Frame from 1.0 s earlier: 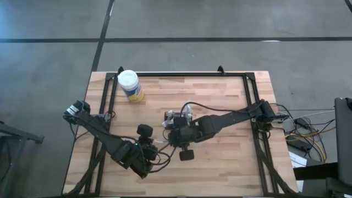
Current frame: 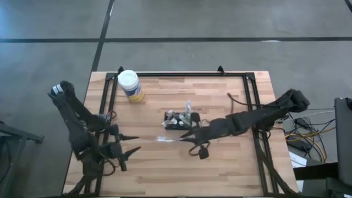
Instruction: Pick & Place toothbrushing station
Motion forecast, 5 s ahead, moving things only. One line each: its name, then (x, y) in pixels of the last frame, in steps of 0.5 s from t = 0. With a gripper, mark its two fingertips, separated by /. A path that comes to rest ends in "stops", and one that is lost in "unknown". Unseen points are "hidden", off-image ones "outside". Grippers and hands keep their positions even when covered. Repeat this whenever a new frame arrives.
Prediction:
toothbrush in clear wrapper: (171, 140) (175, 134) (174, 129) (174, 127) (171, 124) (157, 119) (142, 115) (138, 107) (135, 109) (136, 108) (146, 108)
robot's left gripper: (137, 136)/(139, 145) (148, 126)/(149, 134) (166, 119)/(168, 130) (172, 118)/(173, 126) (172, 122)/(172, 123) (155, 116)/(155, 117) (140, 111)/(140, 112) (136, 105)/(136, 106) (133, 108)/(133, 109) (137, 110)/(137, 111) (147, 108)/(147, 109)
robot's right gripper: (180, 141)/(180, 140) (181, 135)/(180, 134) (179, 129)/(179, 129) (179, 128)/(179, 127) (179, 129)/(179, 127) (191, 130)/(190, 120) (216, 126)/(215, 123) (217, 123)/(217, 122) stops

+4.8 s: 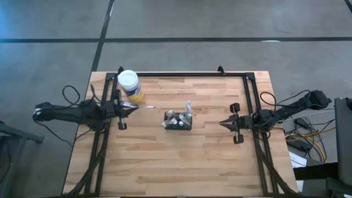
toothbrush in clear wrapper: (138, 106) (157, 111) (166, 111) (168, 114) (169, 115) stops
robot's left gripper: (139, 107)/(140, 108) (158, 110)/(158, 111) (167, 108)/(167, 109) (171, 111)/(171, 112) (171, 110)/(171, 113) (164, 104)/(164, 111) (144, 105)/(144, 106) (140, 113)/(140, 113) stops
robot's right gripper: (220, 123)/(220, 123) (220, 124)/(220, 123) (219, 124)/(219, 123) (219, 124)/(219, 123) (219, 124)/(219, 124) (219, 125)/(219, 124) (218, 124)/(218, 123) (217, 111)/(217, 110) (217, 112)/(217, 112) (217, 111)/(217, 111) (223, 107)/(223, 107)

